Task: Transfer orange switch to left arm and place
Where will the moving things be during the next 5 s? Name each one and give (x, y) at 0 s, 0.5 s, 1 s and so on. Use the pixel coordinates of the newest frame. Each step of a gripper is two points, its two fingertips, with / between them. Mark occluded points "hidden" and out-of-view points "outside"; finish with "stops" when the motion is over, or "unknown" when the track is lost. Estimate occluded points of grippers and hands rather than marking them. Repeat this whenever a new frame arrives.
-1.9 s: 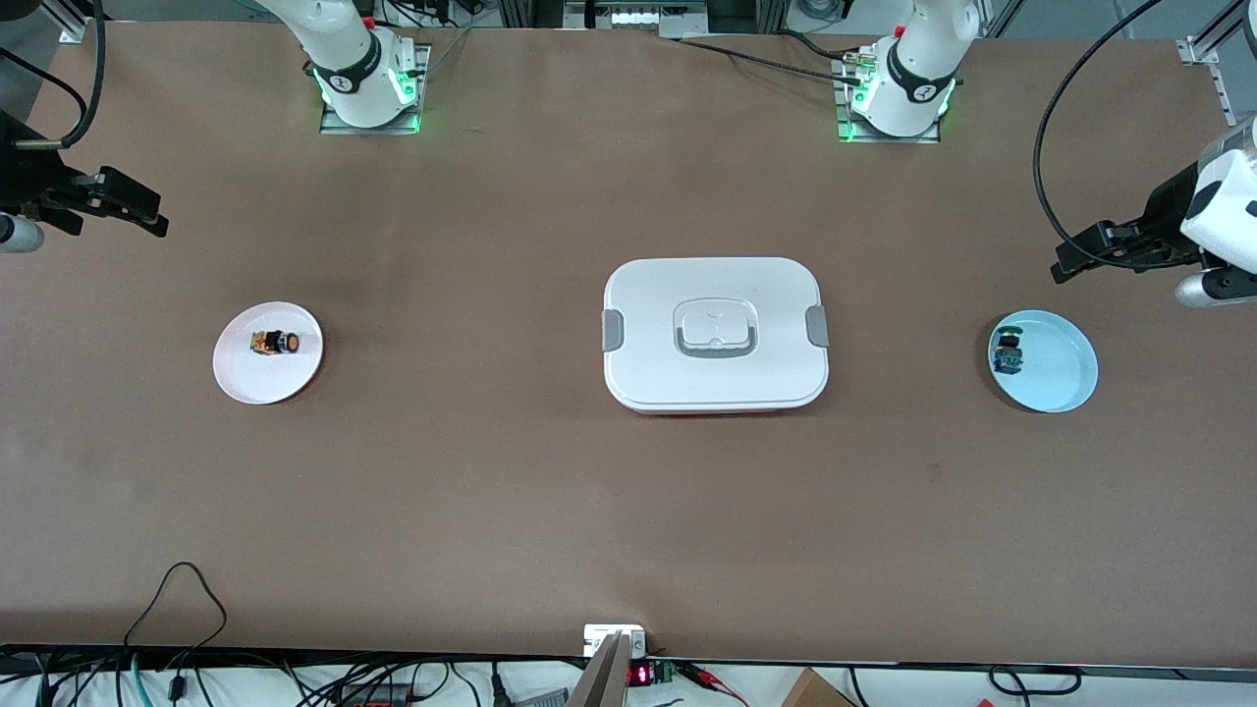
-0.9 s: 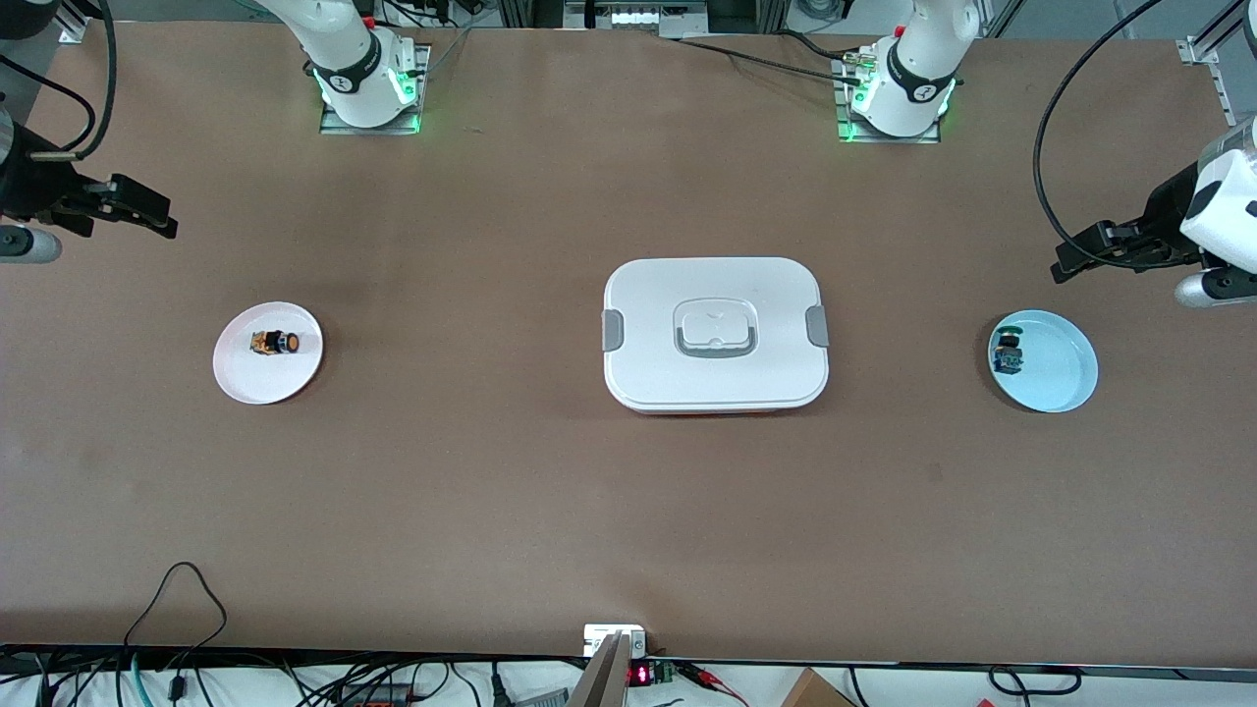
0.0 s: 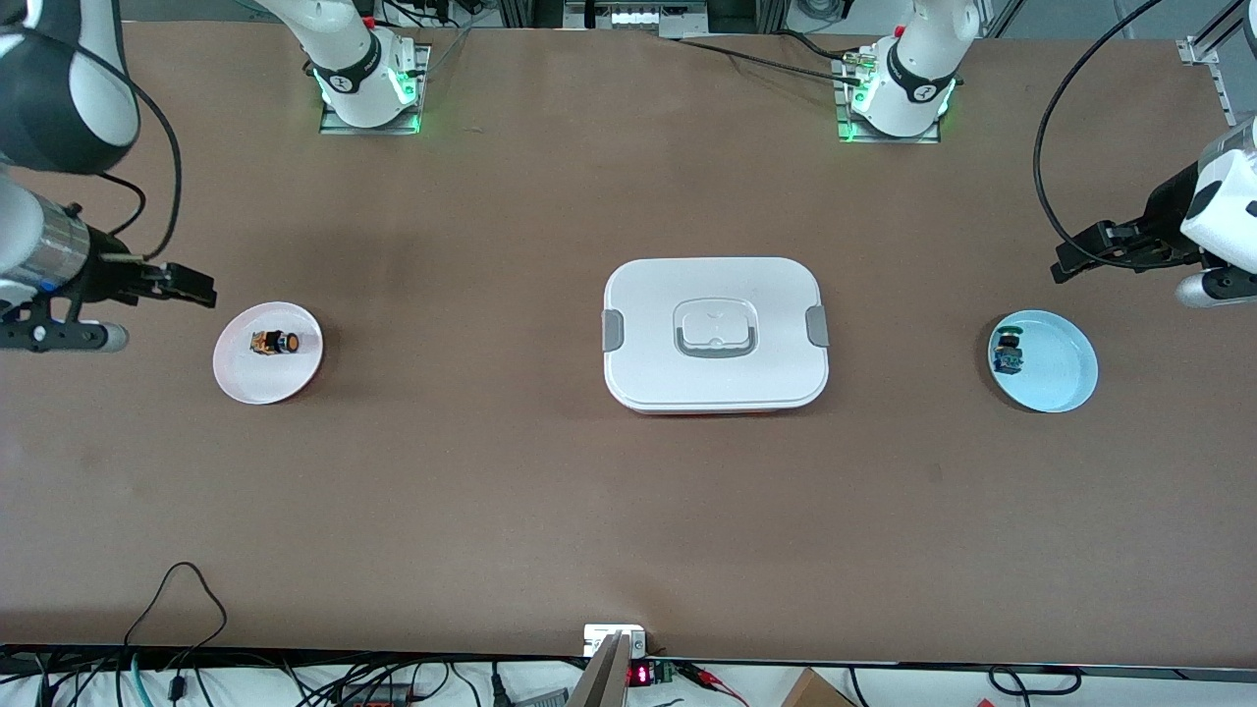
robot's left gripper: (1056, 276)/(1129, 267) (1060, 276)/(1133, 267) (1071, 279)/(1143, 268) (1071, 301)/(1144, 290) (1055, 284)/(1104, 280) (1020, 280)/(1038, 290) (1019, 279)/(1012, 296) (994, 281)/(965, 308) (1008, 274)/(960, 303) (1003, 274)/(950, 298) (981, 277)/(935, 308)
robot's right gripper: (139, 298)/(209, 300) (173, 327)/(237, 332) (206, 335)/(262, 339) (219, 345)/(273, 345) (227, 348)/(279, 347) (229, 345)/(281, 343) (234, 342)/(284, 340) (238, 341)/(288, 339) (238, 340)/(289, 339) (246, 341)/(294, 340) (254, 342)/(294, 340)

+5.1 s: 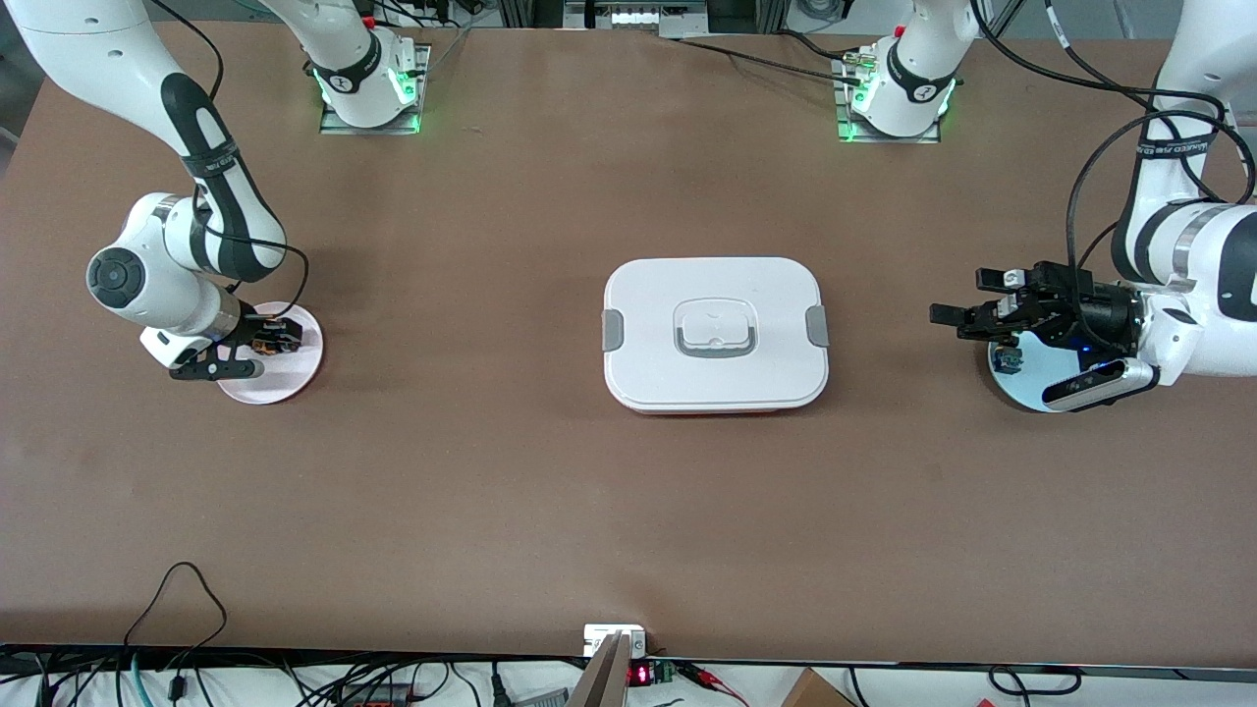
orange and black switch: (277, 340) (273, 334) (264, 332) (288, 344) (373, 333) (528, 269) (639, 219) (707, 183) (739, 172) stops
robot's left gripper: (976, 279)/(932, 311) (968, 277)/(929, 312) (967, 277)/(927, 312) (966, 276)/(927, 311) (966, 276)/(926, 311) (921, 278)/(889, 308) (843, 292)/(825, 307) (831, 233)/(819, 247) (808, 135)/(805, 162) (750, 158)/(752, 178) (752, 161)/(753, 180)
robot's right gripper: (255, 342)/(293, 341) (253, 338)/(290, 335) (240, 337)/(280, 332) (264, 357)/(306, 346) (352, 349)/(396, 320) (517, 317)/(543, 265) (671, 233)/(684, 172) (725, 206)/(731, 142) (740, 213)/(745, 148) (754, 203)/(758, 137) (754, 203)/(758, 138)

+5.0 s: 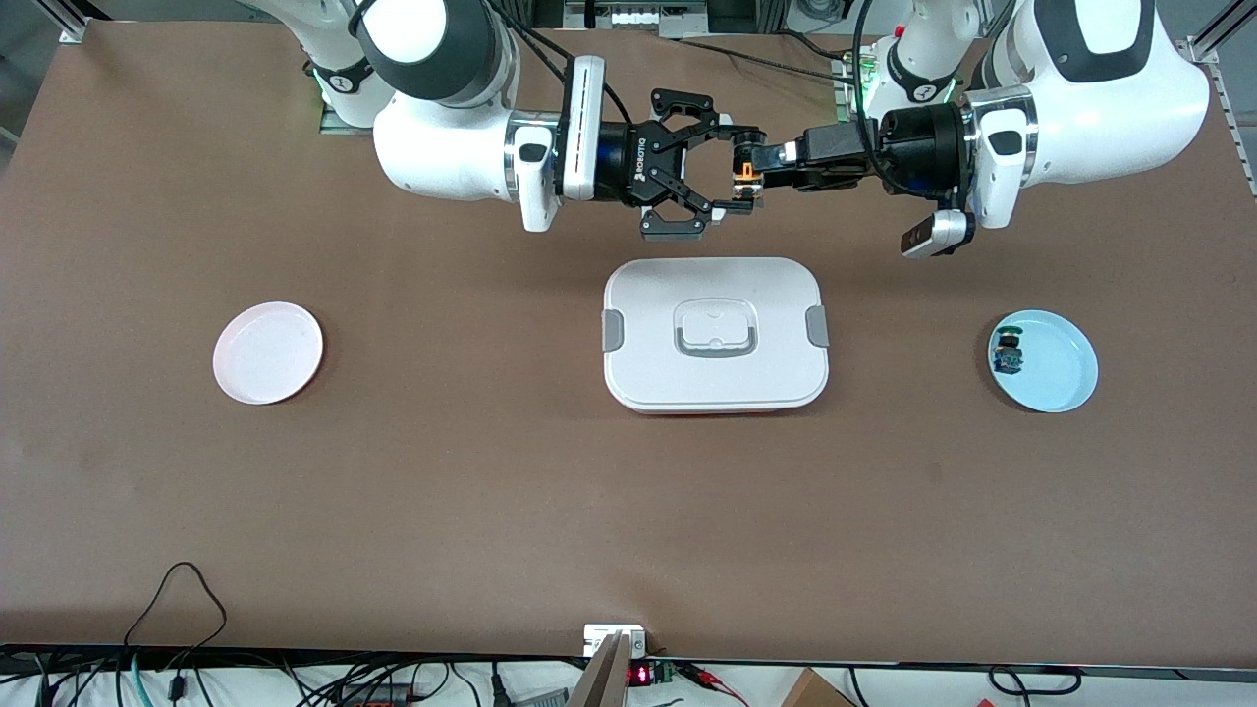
orange and black switch: (748, 171) (747, 171) (746, 173) (826, 194) (934, 230) (1046, 292) (1061, 334) (1068, 355) stops
robot's left gripper: (752, 161)/(753, 179) (744, 169)/(745, 180) (745, 171)/(746, 182) (791, 186)/(793, 196) (929, 232)/(943, 232) (1036, 295)/(1060, 293) (1055, 339)/(1079, 339) (1056, 355)/(1081, 356) (1049, 363)/(1100, 365) (1092, 364)/(1161, 368) (1093, 363)/(1165, 370)
robot's right gripper: (754, 203)/(758, 138) (751, 207)/(756, 141) (748, 212)/(753, 137) (735, 226)/(742, 139) (646, 272)/(648, 186) (552, 283)/(545, 198) (461, 282)/(461, 211) (346, 305)/(382, 262) (205, 298)/(271, 282) (122, 290)/(198, 283) (112, 285)/(187, 282)

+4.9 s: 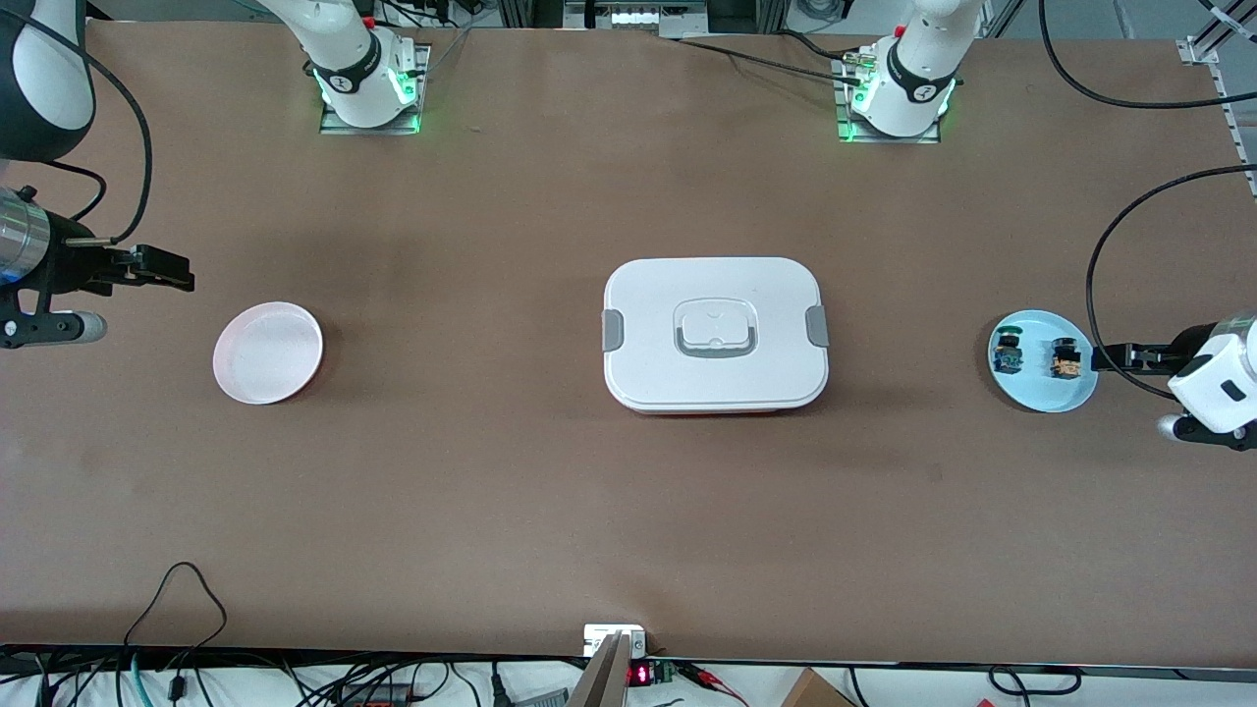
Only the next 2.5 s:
robot's left gripper: (1096, 363)/(1168, 370) (1055, 346)/(1133, 360) (1122, 301)/(1199, 311) (1093, 275)/(1167, 285) stops
robot's right gripper: (113, 287)/(188, 283) (112, 269)/(186, 271) (103, 256)/(178, 258) (90, 256)/(168, 258) stops

